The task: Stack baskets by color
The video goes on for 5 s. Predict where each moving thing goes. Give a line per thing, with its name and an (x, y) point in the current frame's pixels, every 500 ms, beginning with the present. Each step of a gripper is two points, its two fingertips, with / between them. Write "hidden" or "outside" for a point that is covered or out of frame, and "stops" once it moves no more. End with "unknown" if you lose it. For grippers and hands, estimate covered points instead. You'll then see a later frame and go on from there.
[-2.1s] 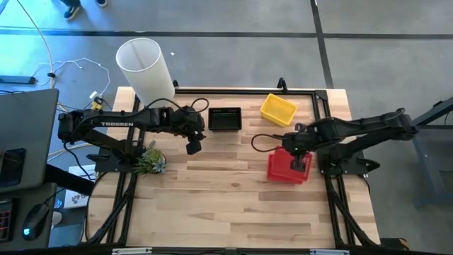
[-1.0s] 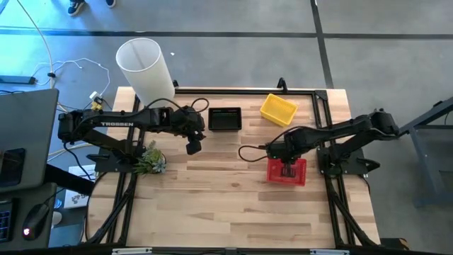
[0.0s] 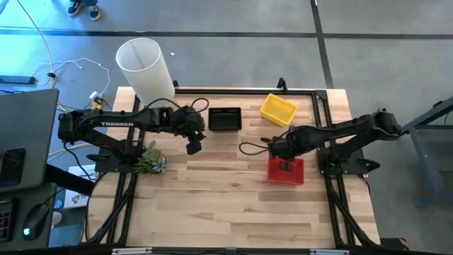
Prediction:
robot's right gripper: (284, 153)/(286, 148) (278, 130)/(280, 125) (276, 122)/(279, 118) (279, 126)/(281, 122) (284, 126)/(286, 123) (284, 125)/(286, 122) (281, 133)/(282, 131) (279, 154)/(281, 151) (282, 175)/(284, 172) (281, 190)/(283, 188) (287, 195)/(289, 192)

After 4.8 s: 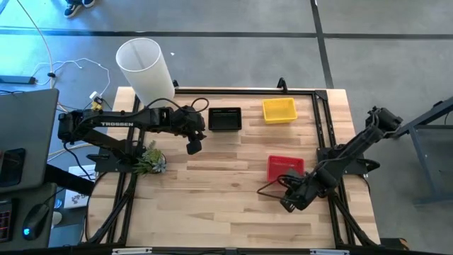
red basket: (285, 170) (284, 165) (281, 161) (280, 154) (278, 145) stops
robot's left gripper: (205, 130)/(206, 136) (205, 130)/(206, 136) (205, 130)/(206, 136) (204, 130)/(206, 136) (204, 130)/(206, 136) (203, 138)/(204, 144) (204, 141)/(204, 146) (195, 133)/(195, 139) (184, 139)/(184, 144) (182, 144)/(182, 150) (182, 143)/(182, 149)
robot's right gripper: (285, 197)/(287, 195) (287, 185)/(289, 183) (279, 182)/(281, 180) (277, 170)/(279, 169) (274, 161)/(277, 159) (268, 167)/(270, 165) (267, 150)/(268, 147) (280, 138)/(281, 135) (275, 149)/(275, 145) (288, 142)/(288, 138) (290, 149)/(289, 146)

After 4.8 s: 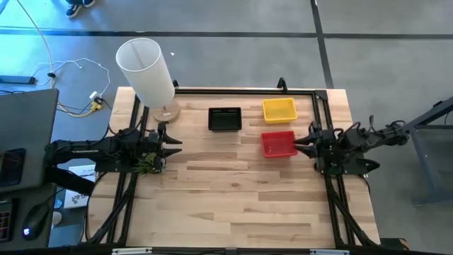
robot's right gripper: (293, 145)/(293, 142) (288, 152)/(287, 148) stops

